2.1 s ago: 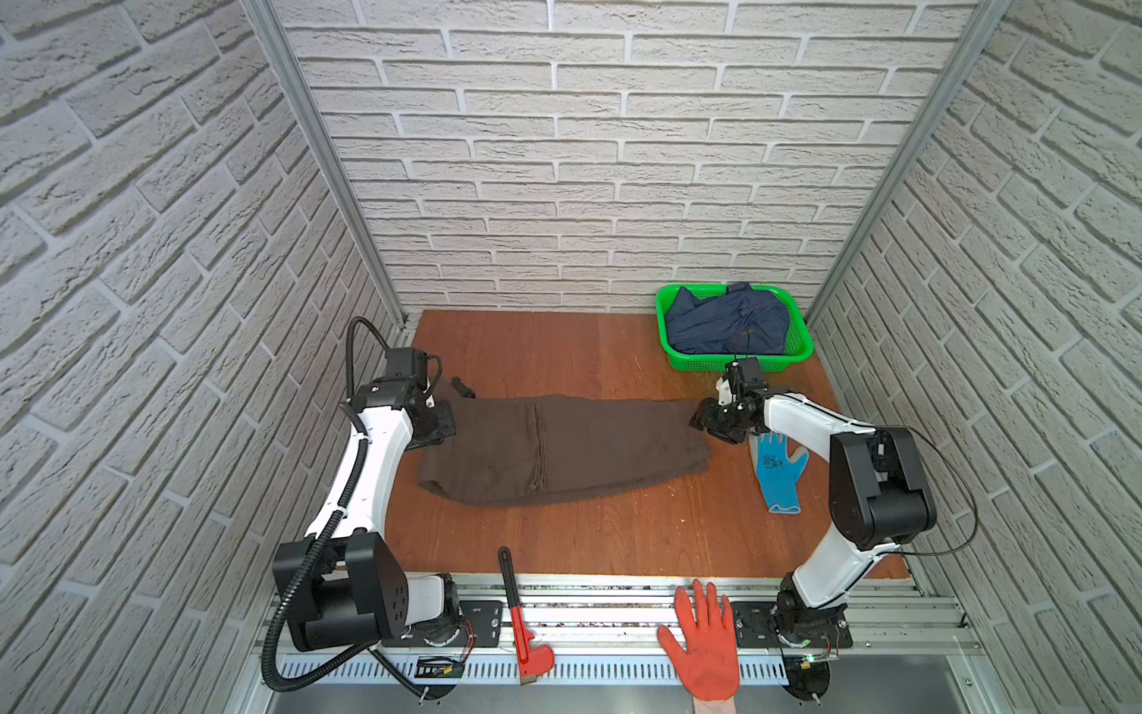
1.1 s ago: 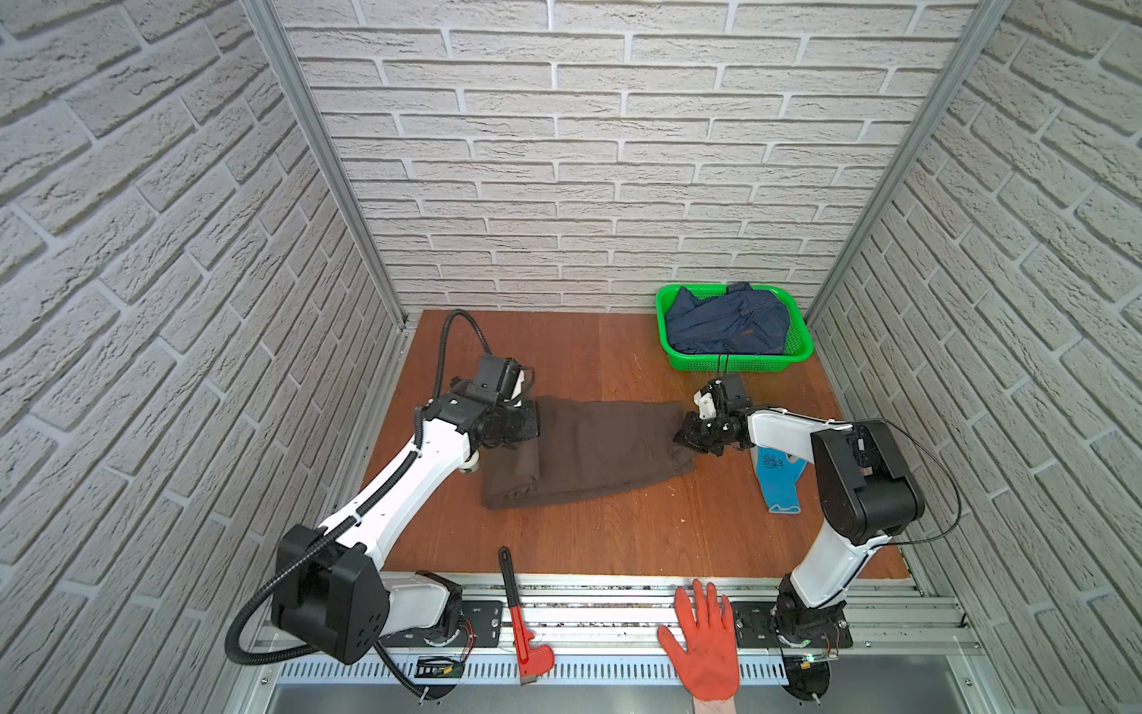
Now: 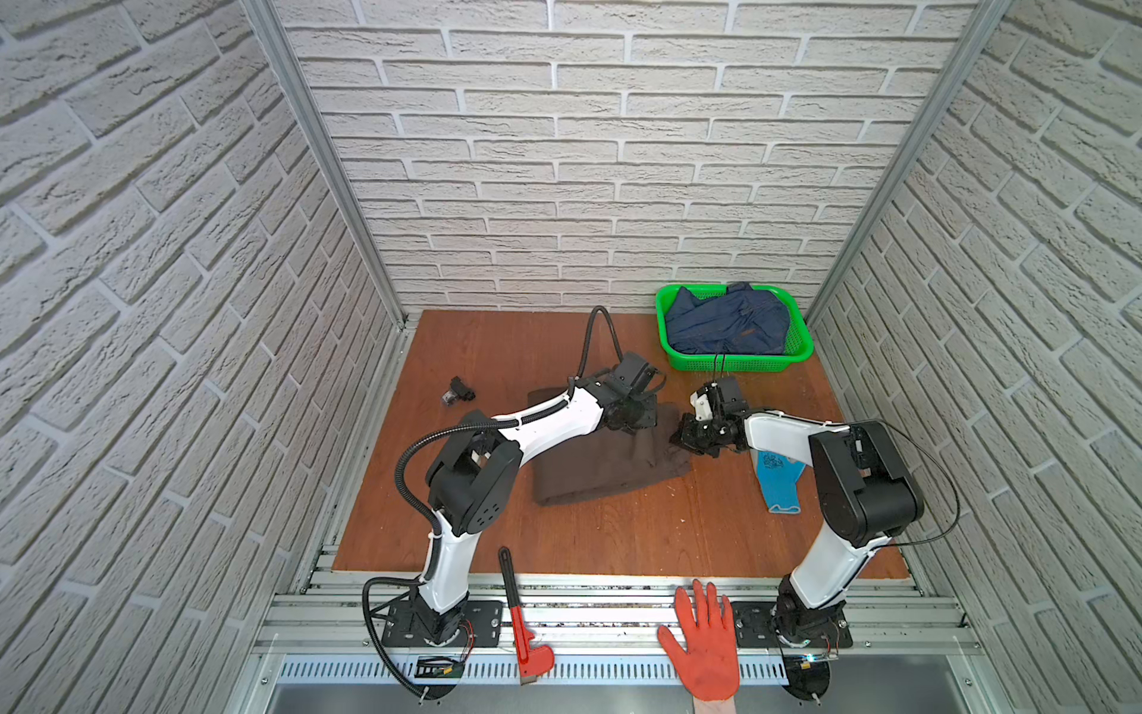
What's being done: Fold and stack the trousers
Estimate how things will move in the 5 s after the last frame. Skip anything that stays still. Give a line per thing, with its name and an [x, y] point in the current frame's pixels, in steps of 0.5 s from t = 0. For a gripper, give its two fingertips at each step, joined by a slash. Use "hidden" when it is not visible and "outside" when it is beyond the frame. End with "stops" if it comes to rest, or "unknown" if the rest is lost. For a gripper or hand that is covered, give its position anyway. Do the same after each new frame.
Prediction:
brown trousers: [610, 444] [610, 444] [610, 444] [611, 443] [612, 441] [612, 441] [625, 439] [625, 439] [619, 437] [596, 428] [582, 407]
left gripper: [642, 427]/[653, 419] [657, 430]/[667, 423] [667, 425]/[678, 418] [627, 442]/[636, 431] [586, 459]/[594, 445] [576, 462]/[583, 448] [573, 462]/[580, 448] [585, 459]/[594, 444] [578, 453]/[587, 441] [564, 443]/[575, 432] [564, 426]/[575, 415]
right gripper: [674, 441]/[680, 428] [674, 441]/[680, 428] [683, 446]/[687, 432] [669, 423]/[672, 409] [654, 399]/[658, 387] [651, 398]/[655, 386] [678, 418]/[678, 403] [687, 437]/[687, 421] [678, 453]/[678, 439] [651, 446]/[653, 432] [664, 452]/[665, 435]

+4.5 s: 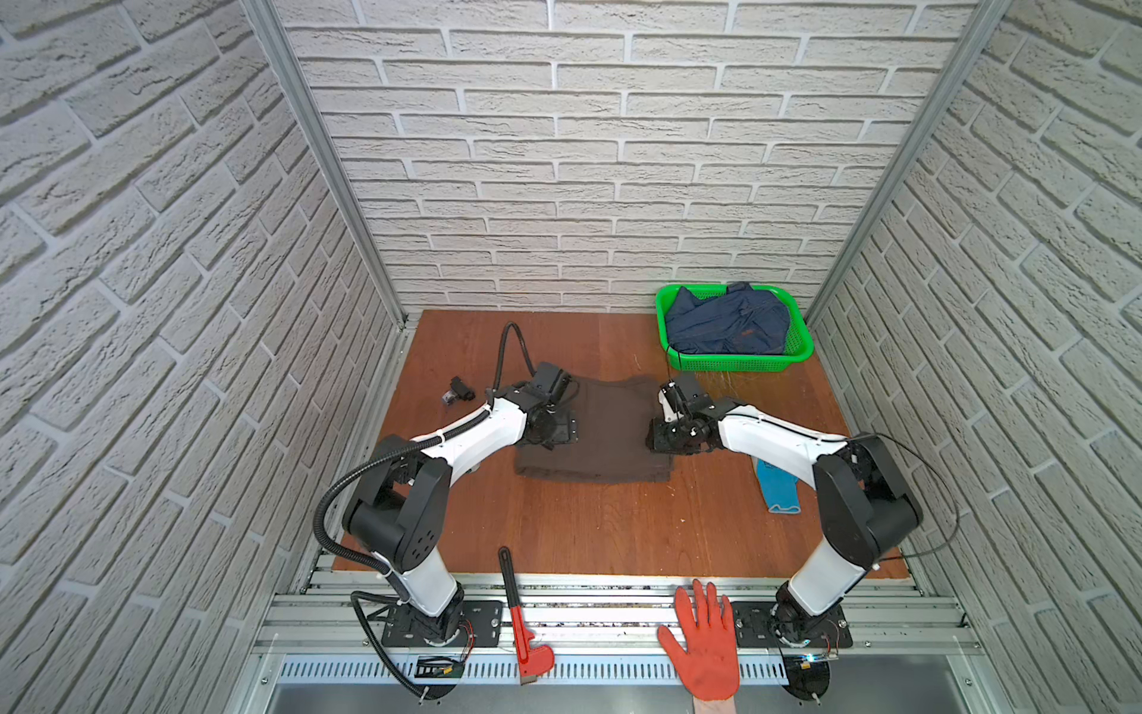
brown trousers: [596, 428] [582, 407] [567, 386] [549, 369] [526, 358] [502, 347] [486, 343] stops
left gripper: [564, 443]/[575, 432] [564, 426]/[575, 415] [564, 408]/[575, 398] [552, 393]/[563, 382] [523, 379]/[533, 369] [494, 366]/[503, 357] [488, 356]/[496, 344] [518, 345]/[521, 324] [493, 375]/[512, 351] [431, 433]/[479, 411] [403, 457]/[464, 441]
right gripper: [651, 446]/[653, 432] [664, 452]/[665, 435] [677, 457]/[676, 439] [684, 458]/[682, 438] [681, 451]/[679, 431] [678, 444]/[676, 424] [678, 440]/[676, 419] [683, 437]/[680, 414] [702, 434]/[712, 416] [729, 432]/[762, 423] [739, 433]/[787, 429]

